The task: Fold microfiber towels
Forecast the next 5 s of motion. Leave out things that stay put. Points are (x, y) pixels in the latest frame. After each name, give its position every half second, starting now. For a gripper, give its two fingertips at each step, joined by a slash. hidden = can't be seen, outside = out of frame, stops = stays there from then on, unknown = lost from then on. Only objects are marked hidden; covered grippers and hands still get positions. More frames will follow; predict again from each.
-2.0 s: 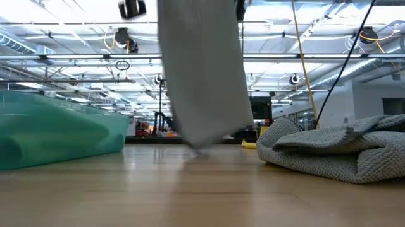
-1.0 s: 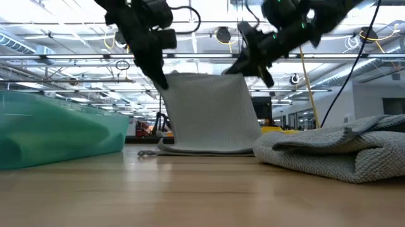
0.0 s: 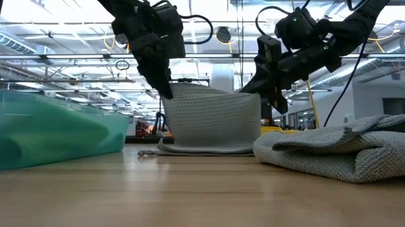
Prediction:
gray waffle-weave towel: (212, 125) (214, 131) (213, 134) (213, 135) (214, 139) (212, 144) (212, 144) (212, 144) (212, 144) (208, 144) (201, 140)
robot's left gripper: (170, 98)/(170, 98) (170, 122)/(170, 122) (168, 117)/(168, 116) (170, 123)/(170, 122) (170, 123)/(165, 118) (179, 112)/(178, 107) (181, 108)/(183, 102) (184, 139)/(188, 135) (186, 149)/(189, 146) (177, 150)/(176, 150) (184, 121)/(184, 121)
robot's right gripper: (239, 98)/(239, 98) (249, 110)/(249, 111) (248, 130)/(248, 130) (252, 133)/(252, 135) (261, 123)/(263, 137) (261, 103)/(262, 114) (249, 89)/(252, 96) (257, 96)/(260, 103) (258, 97)/(260, 104) (251, 106)/(256, 113) (242, 120)/(247, 131)

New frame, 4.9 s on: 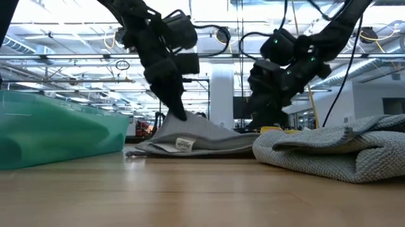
gray waffle-weave towel: (201, 141) (201, 140) (201, 140) (206, 120) (200, 99) (199, 123) (202, 96) (204, 127) (205, 126) (207, 133) (209, 143)
translucent green plastic bin: (54, 129) (54, 129) (54, 129) (54, 129) (54, 129) (54, 129) (54, 129) (54, 129) (54, 129) (52, 129) (44, 129)
robot's left gripper: (184, 121)/(184, 121) (187, 120)/(187, 120) (189, 119)/(189, 119) (191, 87)/(191, 86) (178, 72)/(178, 71) (162, 100)/(162, 99) (183, 70)/(183, 69) (163, 116)/(163, 116) (156, 114)/(156, 114) (159, 128)/(159, 127) (158, 142)/(159, 140)
robot's right gripper: (243, 116)/(249, 129) (243, 135)/(246, 145) (245, 145)/(245, 149) (234, 95)/(234, 96) (228, 77)/(228, 77) (233, 105)/(233, 106) (223, 78)/(223, 79) (243, 120)/(243, 120) (252, 114)/(252, 115) (245, 127)/(246, 128) (250, 145)/(251, 147)

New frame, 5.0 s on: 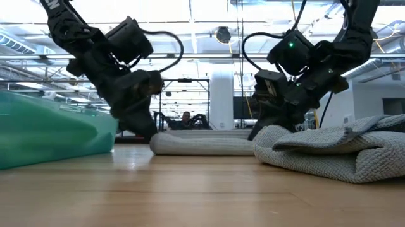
gray waffle-weave towel: (209, 143) (212, 142) (213, 141) (213, 142) (213, 142) (213, 142) (213, 142) (219, 143) (217, 142) (213, 142) (213, 142)
robot's left gripper: (158, 142)/(159, 140) (163, 128)/(164, 124) (165, 96)/(167, 90) (174, 120)/(179, 115) (182, 109)/(199, 100) (171, 136)/(196, 128) (160, 130)/(185, 124) (169, 161)/(196, 155) (173, 149)/(188, 146) (159, 140)/(187, 134) (154, 148)/(182, 144)
robot's right gripper: (250, 145)/(251, 147) (242, 125)/(250, 137) (263, 115)/(274, 128) (260, 105)/(272, 118) (279, 85)/(286, 102) (292, 77)/(297, 95) (299, 82)/(304, 100) (301, 84)/(305, 101) (300, 86)/(304, 103) (299, 88)/(303, 105) (305, 87)/(308, 105)

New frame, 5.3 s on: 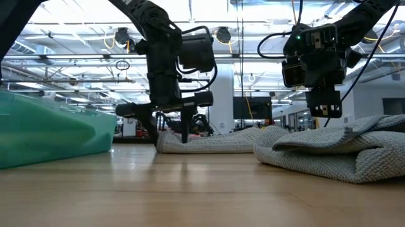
gray waffle-weave towel: (213, 142) (202, 133) (159, 113) (89, 89) (61, 95) (47, 110) (46, 114) (46, 117) (60, 124) (62, 125) (58, 128)
translucent green plastic bin: (43, 129) (43, 129) (43, 129) (43, 129) (43, 129) (43, 129) (43, 129) (43, 129) (58, 130) stops
robot's left gripper: (158, 163)/(182, 161) (185, 154)/(188, 153) (155, 82)/(157, 81) (63, 53)/(65, 53) (38, 88)/(40, 88) (25, 104)/(33, 106) (22, 74)/(38, 77) (43, 125)/(44, 125) (85, 130)/(88, 130) (47, 98)/(49, 98) (43, 138)/(46, 139)
robot's right gripper: (306, 88)/(310, 105) (303, 92)/(307, 108) (296, 101)/(301, 115) (285, 103)/(290, 116) (285, 103)/(290, 116) (286, 103)/(291, 116) (287, 103)/(292, 116) (291, 102)/(296, 116) stops

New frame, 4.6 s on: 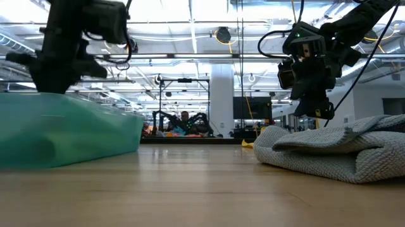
gray waffle-weave towel: (62, 125) (58, 128) (57, 128) (50, 130) (48, 131) (49, 131) (49, 131) (53, 131) (72, 132) (86, 133) (90, 133)
translucent green plastic bin: (62, 130) (59, 130) (58, 130) (51, 130) (49, 130) (49, 130) (49, 130) (52, 130) (63, 131) (72, 131) (76, 132)
robot's left gripper: (46, 108)/(48, 108) (44, 139)/(47, 140) (60, 88)/(62, 88) (45, 132)/(47, 133) (54, 115)/(56, 115) (93, 73)/(94, 72) outside outside outside (45, 132)/(41, 132) (110, 20)/(109, 17)
robot's right gripper: (292, 100)/(296, 114) (292, 101)/(296, 115) (292, 101)/(297, 115) (290, 103)/(296, 116) (284, 105)/(293, 118) (260, 73)/(270, 85) (256, 51)/(266, 64) (260, 47)/(269, 61) (266, 47)/(275, 62) (276, 52)/(285, 66) (295, 51)/(306, 62)

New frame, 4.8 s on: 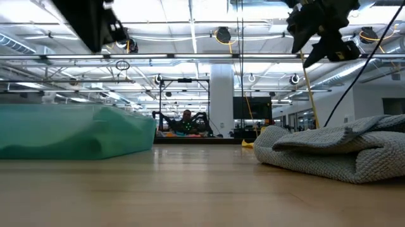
yellow microfiber towel: (282, 139) (282, 139) (282, 139) (282, 139) (282, 139) (282, 139) (282, 136) (262, 117) (251, 102) (256, 91) (262, 80)
robot's left gripper: (92, 55)/(89, 52) (108, 14)/(108, 11) (114, 25)/(114, 24) (124, 40)/(124, 40) (124, 45)/(125, 44) (124, 40)/(126, 39) (127, 43)/(129, 41) (133, 32)/(134, 30) (145, 27)/(153, 19) (178, 15)/(185, 4) (191, 18)/(198, 7)
robot's right gripper: (295, 55)/(305, 67) (291, 50)/(302, 61) (264, 57)/(275, 69) (275, 82)/(286, 93) (289, 103)/(288, 111) (280, 121)/(282, 124) (275, 141)/(275, 141) (263, 71)/(263, 71) (262, 2)/(262, 2) outside (255, 5)/(255, 5)

